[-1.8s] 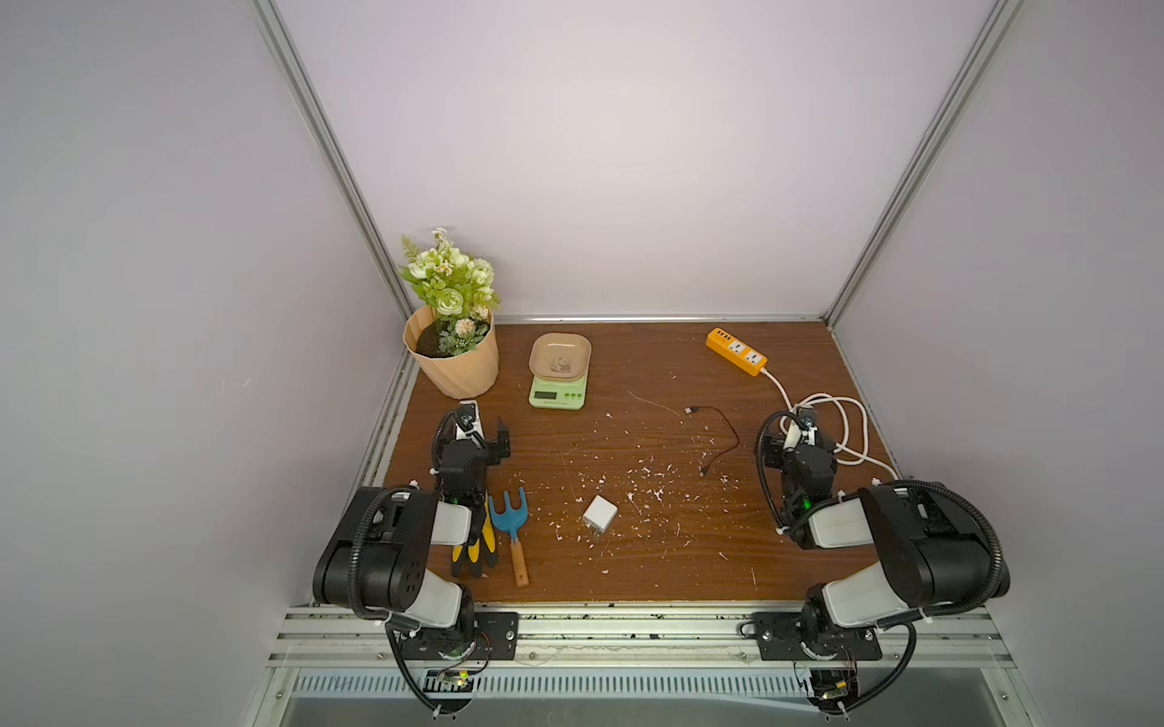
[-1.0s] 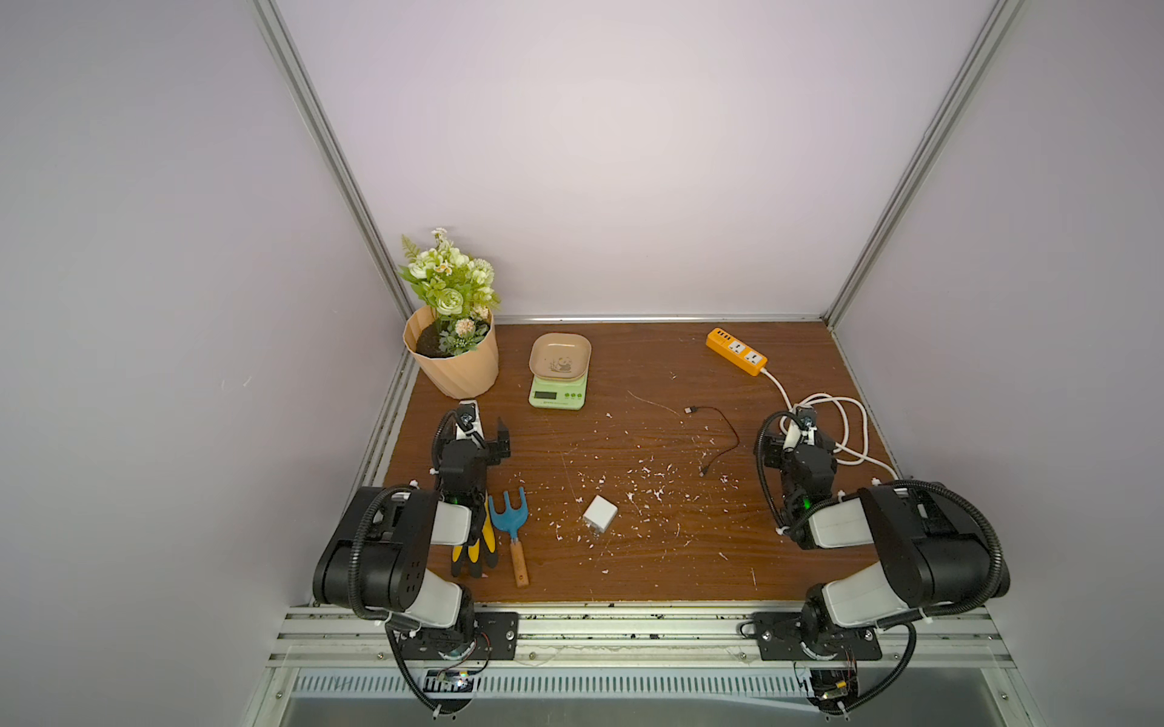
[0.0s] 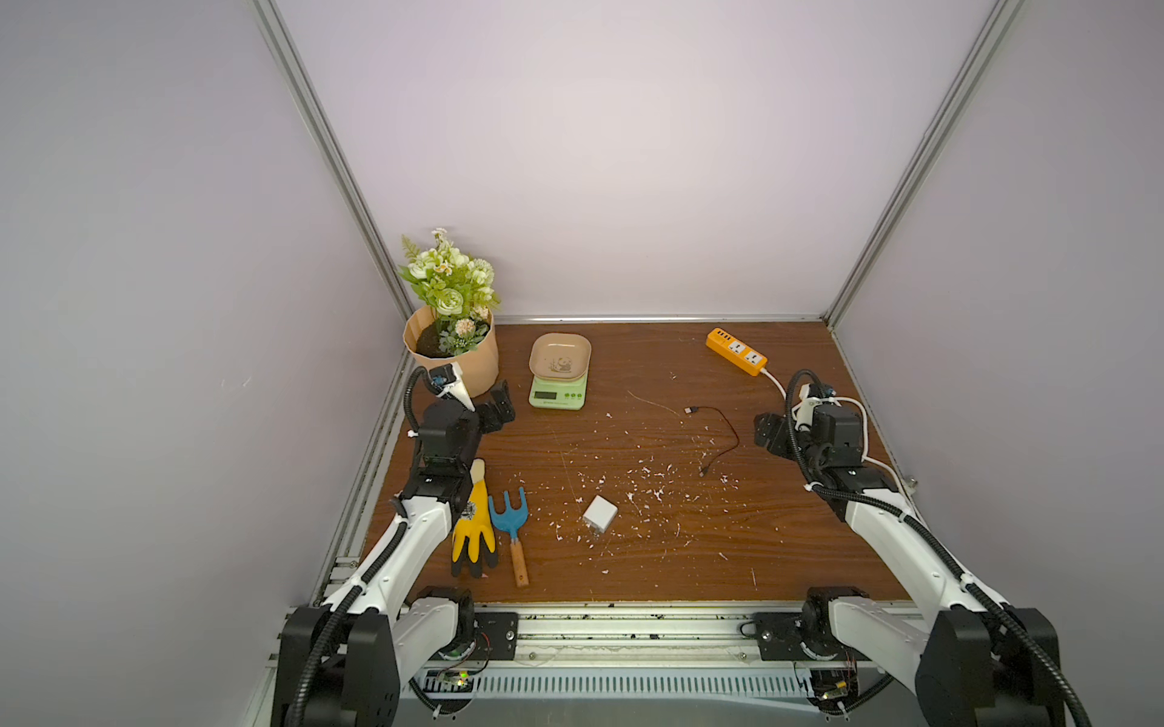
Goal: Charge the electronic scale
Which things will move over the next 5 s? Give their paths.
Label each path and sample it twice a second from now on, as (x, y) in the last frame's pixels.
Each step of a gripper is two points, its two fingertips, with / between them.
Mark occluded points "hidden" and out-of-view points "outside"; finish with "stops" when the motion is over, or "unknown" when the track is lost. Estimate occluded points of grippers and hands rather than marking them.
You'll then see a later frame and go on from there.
black USB cable: (724, 434) (724, 434) (724, 434) (724, 434) (721, 434) (706, 433) (688, 433) (673, 431) (669, 425) (666, 420) (666, 438)
robot's left gripper: (464, 392)/(505, 380) (512, 389)/(549, 389) (522, 388)/(558, 391) (525, 390)/(560, 393) (525, 388)/(560, 392) (534, 385)/(568, 387) (608, 377)/(628, 381) (632, 390)/(639, 393) (635, 395)/(636, 395) (634, 403)/(635, 403) (635, 417)/(635, 418)
robot's right gripper: (756, 418)/(792, 430) (724, 461)/(761, 468) (717, 452)/(751, 454) (706, 416)/(739, 415) (704, 411)/(726, 408) (707, 408)/(707, 408) (672, 405)/(672, 405) (669, 401)/(669, 401) (669, 399)/(669, 399) (666, 411)/(674, 400) (660, 428)/(663, 413)

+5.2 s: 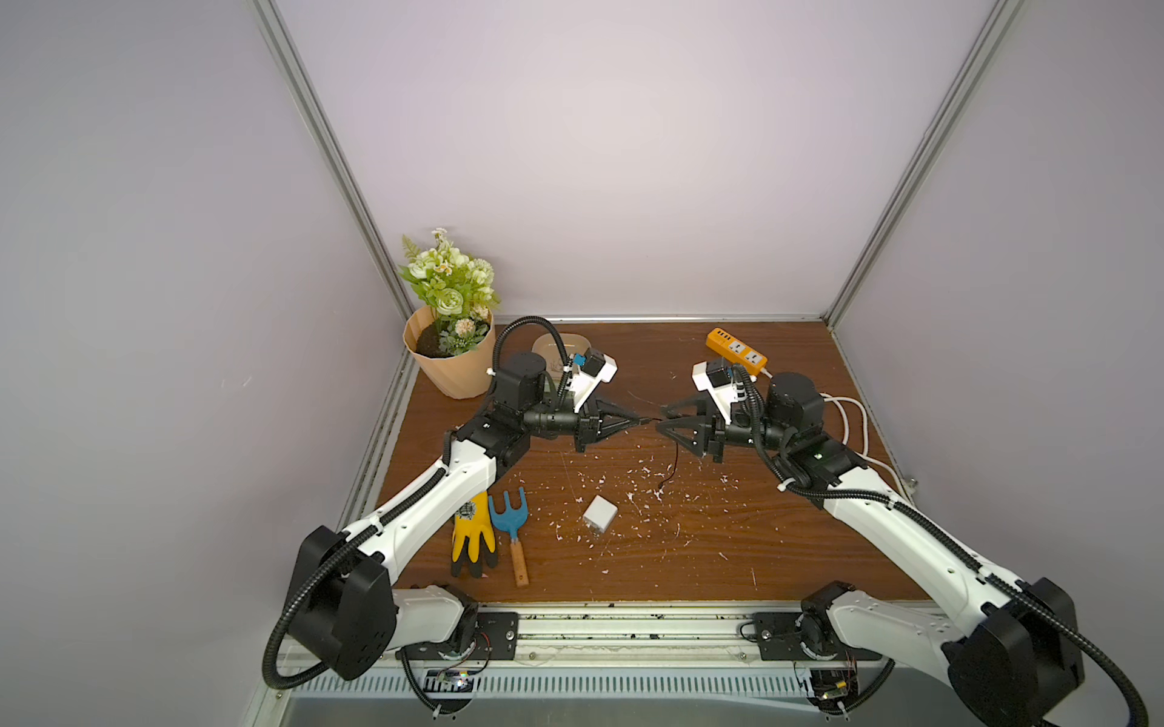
black USB cable: (671, 445) (671, 456) (675, 447) (687, 442) (700, 437) (702, 437) (700, 438) (687, 440) (680, 467) (671, 481) (671, 479)
white charger adapter: (600, 514) (600, 514) (600, 514) (600, 514) (600, 514) (600, 514) (600, 514) (620, 456) stops
robot's left gripper: (637, 420)/(637, 422) (641, 423)/(641, 425) (641, 419)/(643, 428) (606, 399)/(632, 420) (581, 482)/(619, 500) (578, 503)/(610, 519) (590, 503)/(609, 515) (612, 444)/(630, 462) stops
robot's right gripper: (657, 426)/(660, 412) (651, 428)/(652, 421) (652, 427)/(652, 426) (674, 409)/(675, 408) (686, 402)/(686, 401) (685, 406)/(685, 405) (683, 408)/(684, 407) (670, 405)/(670, 404) (656, 433)/(656, 432) (641, 454)/(641, 453) (641, 449)/(641, 448)

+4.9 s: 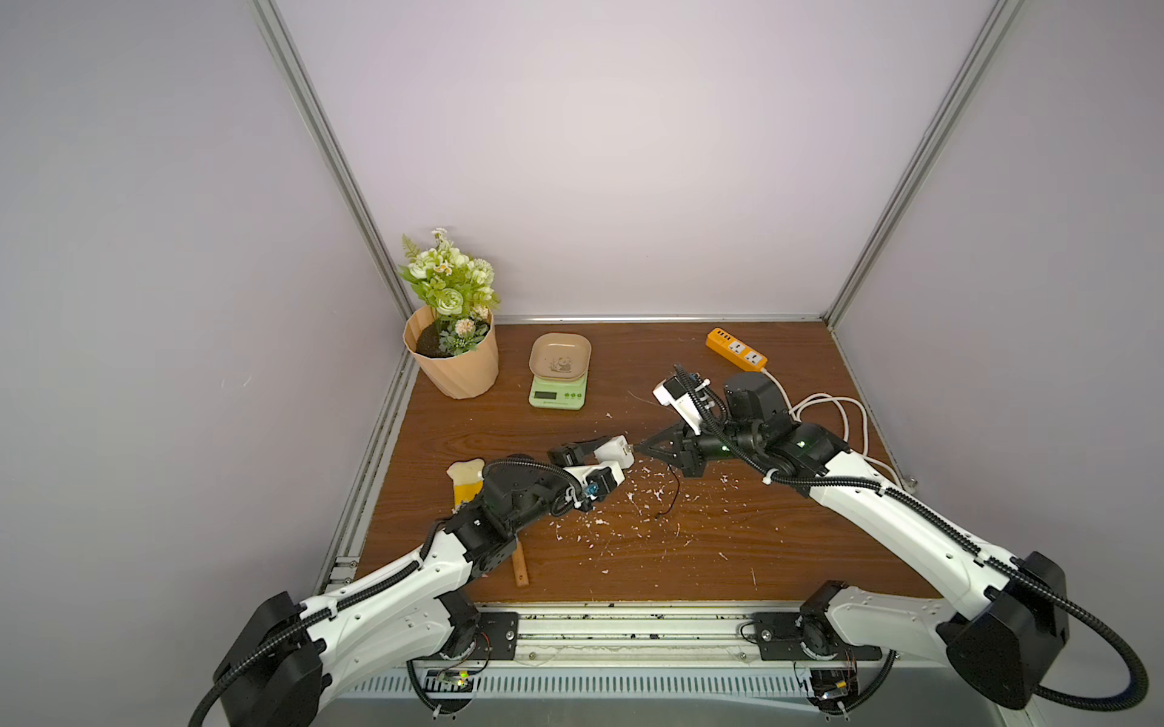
orange power strip: (737, 351) (737, 351) (737, 351) (737, 351) (737, 351) (737, 351) (737, 351) (737, 351) (709, 368) (685, 404) (677, 423)
robot's right gripper: (641, 448)/(641, 447) (637, 453)/(637, 452) (634, 452)/(635, 451) (622, 456)/(633, 447) (706, 354)/(739, 350) (726, 345)/(755, 350) (722, 331)/(751, 335) (723, 336)/(749, 340) (704, 344)/(726, 347) (659, 391)/(680, 388) (653, 402)/(675, 398)

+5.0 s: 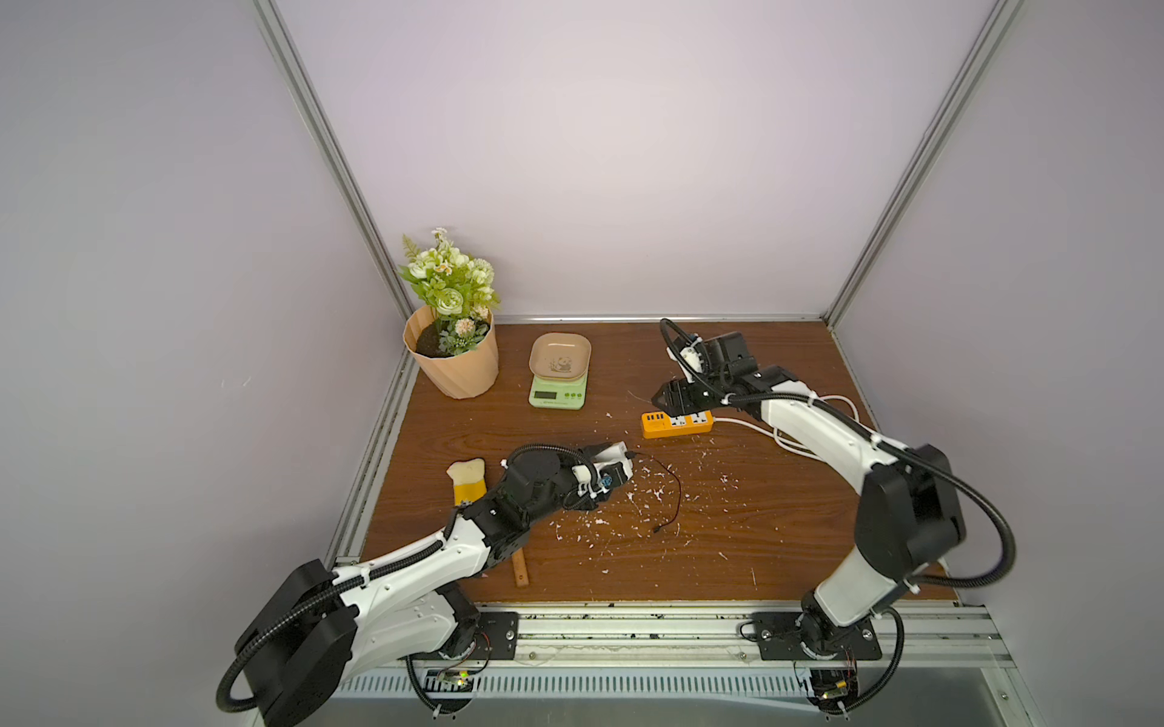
black USB cable: (671, 483) (664, 465) (667, 464) (665, 469) (662, 475) (683, 455) (705, 435) (703, 439) (702, 440) stops
white charger adapter: (611, 454) (613, 443) (616, 439) (616, 437) (615, 436) (646, 417) (677, 398) hidden hidden hidden hidden
robot's left gripper: (612, 446)/(622, 471) (613, 436)/(626, 461) (615, 430)/(629, 455) (616, 429)/(630, 454) (617, 429)/(631, 453) (609, 416)/(635, 461) (593, 411)/(625, 454) stops
robot's right gripper: (654, 400)/(676, 396) (662, 425)/(681, 411) (642, 442)/(661, 420) (622, 454)/(639, 437) (622, 444)/(628, 437) (636, 435)/(645, 429) (677, 395)/(690, 394) (679, 404)/(691, 403) stops

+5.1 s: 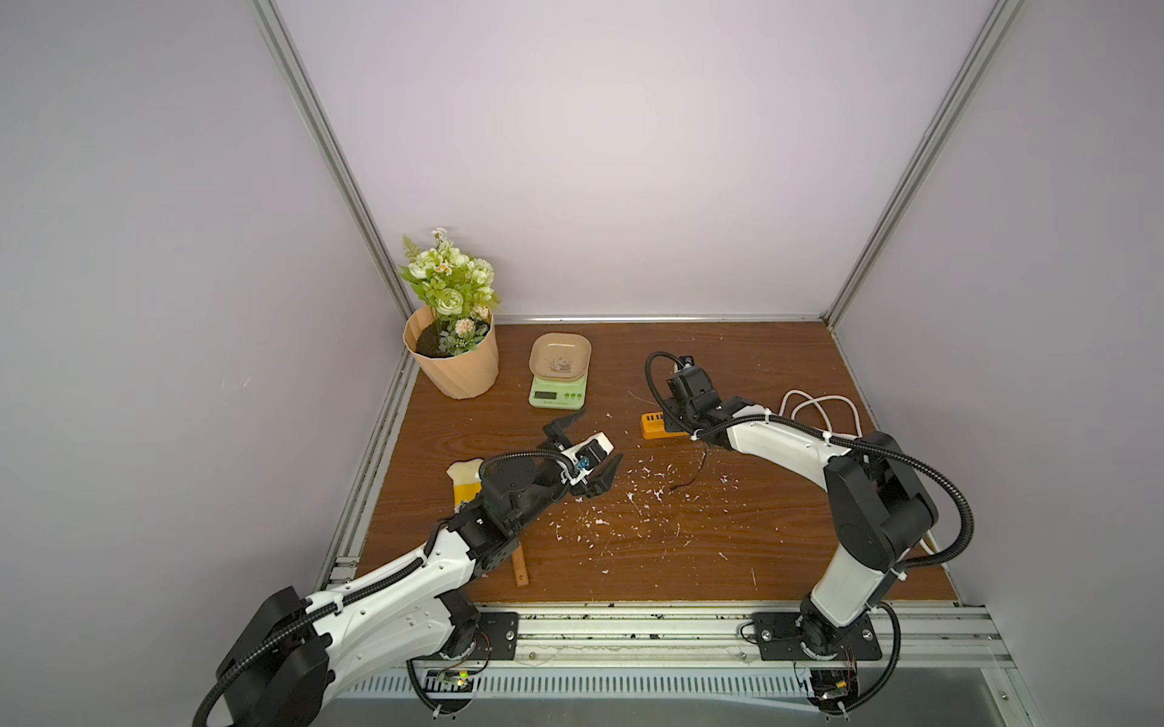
robot's right gripper: (673, 409)/(684, 408) (673, 409)/(684, 408) (671, 409)/(682, 408) (666, 404)/(678, 404) (659, 398)/(690, 396) (688, 438)/(720, 429) (663, 476)/(687, 437) (666, 480)/(677, 435) (664, 490)/(669, 445) (672, 486)/(676, 448) (676, 484)/(678, 455)

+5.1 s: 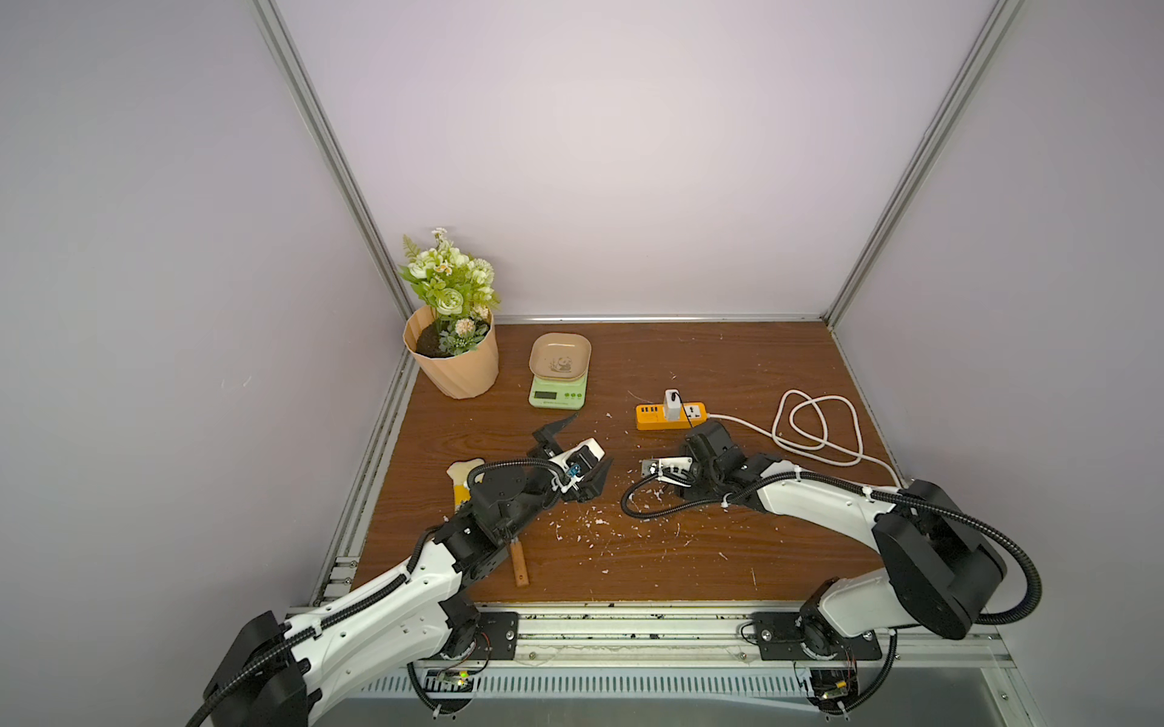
robot's left gripper: (579, 415)/(612, 456) (576, 416)/(610, 448) (582, 413)/(613, 432) (576, 408)/(607, 428) (577, 421)/(603, 431) (619, 422)/(635, 420) (635, 438)/(647, 431) (644, 434)/(651, 429) (647, 434)/(652, 430) (650, 433)/(651, 431) (657, 415)/(658, 414)
robot's right gripper: (675, 481)/(677, 457) (668, 452)/(669, 450) (662, 470)/(665, 449) (662, 467)/(663, 454) (657, 450)/(657, 449) (660, 442)/(660, 441) (658, 434)/(659, 433) (659, 436)/(660, 436) (659, 437)/(659, 436) (662, 435)/(667, 423) (678, 403)/(686, 395)

